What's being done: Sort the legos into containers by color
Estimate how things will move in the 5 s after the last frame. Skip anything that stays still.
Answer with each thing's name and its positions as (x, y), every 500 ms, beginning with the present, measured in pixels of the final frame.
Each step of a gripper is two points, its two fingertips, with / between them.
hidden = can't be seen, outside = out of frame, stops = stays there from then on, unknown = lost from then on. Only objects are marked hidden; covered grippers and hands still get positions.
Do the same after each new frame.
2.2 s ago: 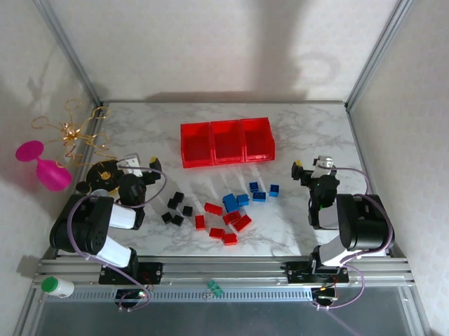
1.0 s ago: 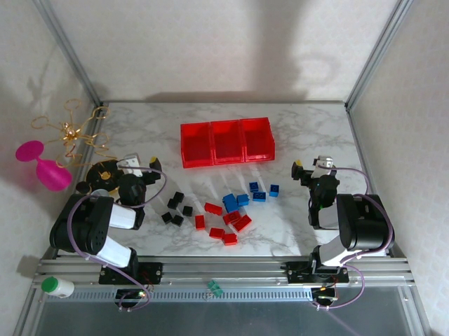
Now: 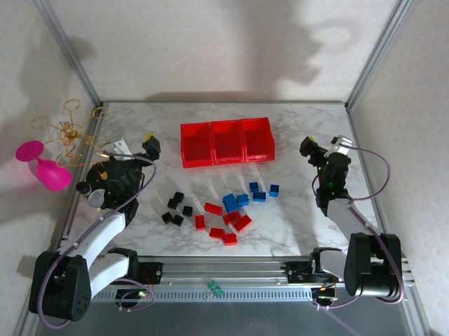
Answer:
blue lego brick: (243, 200) (243, 200) (243, 200) hidden hidden hidden (242, 200) hidden hidden hidden (193, 147)
robot's left gripper: (126, 142)/(150, 135) (153, 150)/(174, 146) (169, 171)/(190, 168) (170, 181)/(190, 178) (172, 181)/(193, 177) (172, 181)/(193, 176) (172, 180)/(193, 175) (173, 177)/(194, 171) (168, 167)/(189, 159) (155, 164)/(176, 154) (155, 165)/(175, 154)
robot's right gripper: (310, 138)/(332, 148) (269, 154)/(291, 160) (242, 177)/(266, 182) (238, 197)/(256, 200) (237, 197)/(252, 198) (236, 196)/(250, 196) (238, 198)/(251, 197) (239, 195)/(249, 194) (219, 155)/(229, 154) (192, 137)/(201, 135) (188, 138)/(202, 134)

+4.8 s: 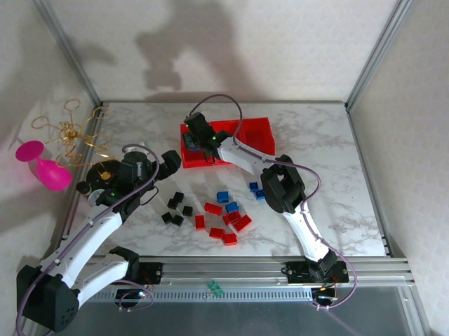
blue lego brick: hidden (274, 190) (274, 190) (274, 190) (274, 190) hidden hidden hidden hidden (201, 142) (201, 142)
robot's left gripper: (155, 165)/(175, 154) (158, 166)/(177, 156) (178, 176)/(198, 170) (186, 181)/(205, 176) (188, 180)/(208, 176) (188, 176)/(208, 171) (172, 170)/(192, 162) (158, 168)/(179, 159) (159, 169)/(179, 159) (166, 178)/(186, 169) (168, 184)/(187, 175)
robot's right gripper: (188, 138)/(201, 135) (207, 144)/(223, 142) (260, 181)/(280, 184) (267, 183)/(285, 187) (269, 187)/(279, 189) (270, 184)/(277, 185) (223, 153)/(230, 153) (193, 137)/(200, 136) (191, 135)/(204, 132) (220, 173)/(237, 171) (215, 194)/(232, 192)

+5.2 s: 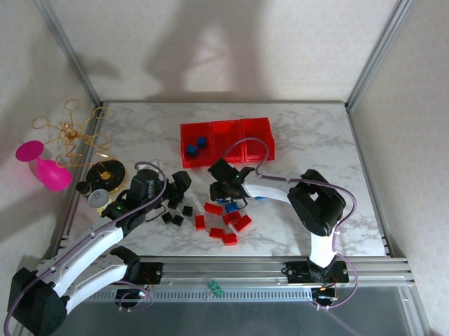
blue lego brick: (222, 197) hidden hidden hidden hidden (194, 139) (194, 139) (194, 139) (194, 139) hidden hidden
blue lego brick: (232, 207) (232, 207) (232, 207) (232, 207) (232, 207) (232, 207) (232, 207) hidden hidden hidden (192, 147)
robot's left gripper: (167, 185)/(186, 176) (166, 184)/(186, 175) (158, 175)/(178, 164) (154, 173)/(174, 162) (157, 171)/(177, 161) (168, 183)/(187, 175) (167, 188)/(186, 179) (166, 188)/(186, 179) (163, 183)/(183, 173) (156, 175)/(176, 164) (156, 172)/(176, 161)
robot's right gripper: (216, 195)/(230, 193) (213, 185)/(223, 185) (194, 143)/(203, 142) (189, 129)/(201, 127) (198, 136)/(215, 134) (222, 192)/(241, 188) (224, 207)/(240, 203) (228, 207)/(238, 204) (210, 174)/(220, 172) (196, 141)/(205, 139) (188, 132)/(202, 128)

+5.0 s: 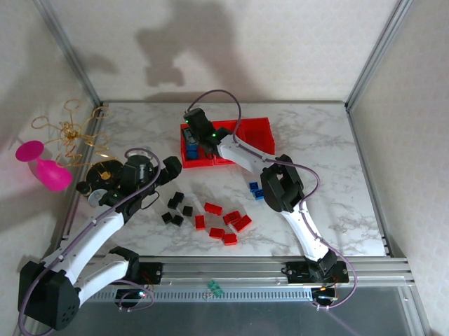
blue lego brick: (254, 187) (254, 187) hidden hidden (254, 187) (254, 187) hidden hidden (199, 147) (200, 149) (201, 150)
robot's left gripper: (156, 172)/(176, 161) (161, 171)/(180, 161) (178, 182)/(198, 175) (187, 185)/(206, 179) (187, 186)/(206, 179) (186, 186)/(206, 179) (182, 184)/(201, 176) (159, 174)/(179, 163) (158, 173)/(178, 162) (161, 172)/(180, 162) (179, 181)/(199, 175)
robot's right gripper: (188, 132)/(202, 128) (210, 145)/(228, 142) (242, 176)/(262, 175) (253, 187)/(274, 187) (247, 183)/(263, 181) (249, 185)/(257, 183) (233, 170)/(239, 168) (199, 144)/(205, 142) (190, 132)/(200, 129) (208, 142)/(223, 139) (237, 175)/(257, 175)

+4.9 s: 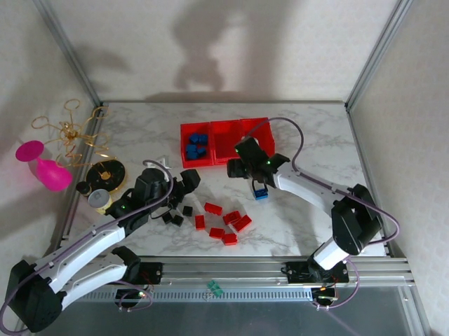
blue lego brick: (260, 194) hidden hidden (255, 192) hidden hidden hidden hidden hidden (193, 147) (193, 147)
robot's left gripper: (177, 180)/(196, 173) (187, 184)/(207, 179) (189, 186)/(209, 181) (188, 185)/(208, 180) (187, 185)/(208, 179) (183, 182)/(204, 176) (162, 176)/(182, 167) (159, 176)/(179, 166) (161, 176)/(180, 166) (173, 183)/(191, 175) (172, 188)/(189, 178)
robot's right gripper: (233, 168)/(252, 167) (248, 194)/(269, 198) (247, 195)/(267, 201) (244, 185)/(258, 188) (249, 188)/(258, 189) (238, 179)/(245, 179) (208, 151)/(215, 150) (190, 138)/(199, 136) (192, 140)/(205, 137) (213, 172)/(228, 168) (213, 204)/(230, 195)

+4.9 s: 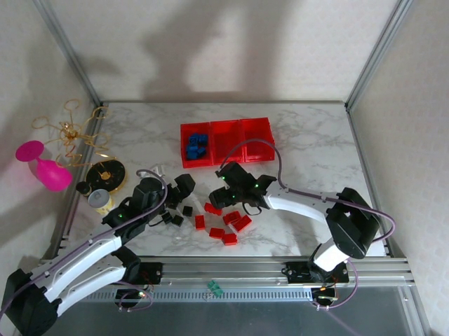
long red lego brick: (213, 209) (213, 209) (214, 206) (215, 205) hidden hidden hidden hidden (224, 144) stops
robot's left gripper: (173, 188)/(191, 178) (168, 191)/(186, 180) (167, 190)/(185, 179) (167, 191)/(186, 180) (172, 182)/(191, 172) (174, 174)/(193, 164) (175, 172)/(194, 163) (176, 171)/(195, 163) (168, 178)/(187, 169) (159, 190)/(178, 179) (154, 195)/(173, 183)
robot's right gripper: (215, 199)/(231, 191) (212, 216)/(227, 205) (211, 211)/(220, 205) (213, 207)/(217, 205) (215, 164)/(220, 162) (219, 142)/(224, 142) (222, 133)/(230, 133) (220, 134)/(232, 133) (210, 174)/(226, 170) (198, 204)/(215, 199) (191, 224)/(207, 217)

